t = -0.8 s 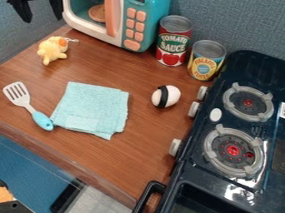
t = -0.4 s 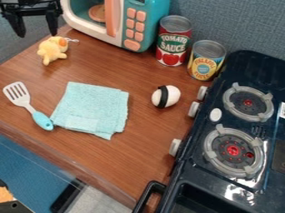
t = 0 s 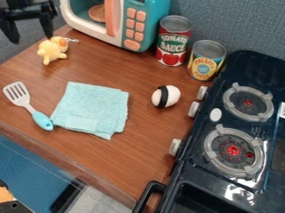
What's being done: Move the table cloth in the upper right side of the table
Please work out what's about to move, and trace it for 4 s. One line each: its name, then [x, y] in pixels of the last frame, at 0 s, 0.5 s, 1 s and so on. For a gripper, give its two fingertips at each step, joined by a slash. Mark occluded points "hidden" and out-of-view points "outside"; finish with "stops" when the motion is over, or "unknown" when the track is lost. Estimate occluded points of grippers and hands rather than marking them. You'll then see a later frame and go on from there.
light blue cloth: [92, 109] [92, 109] [92, 109] [98, 101] [105, 92] [112, 83] [129, 81] [149, 81] [154, 82]
black and white toy sushi: [166, 96] [166, 96] [166, 96] [166, 96] [166, 96] [166, 96] [172, 98] [179, 100] [181, 101]
black robot gripper: [16, 43]/[49, 39] [42, 81]/[75, 85] [53, 102]/[85, 111] [67, 101]/[96, 110] [76, 93]/[104, 102] [84, 83]/[111, 92] [102, 81]/[128, 90] [122, 81]/[148, 90] [127, 69]/[155, 78]

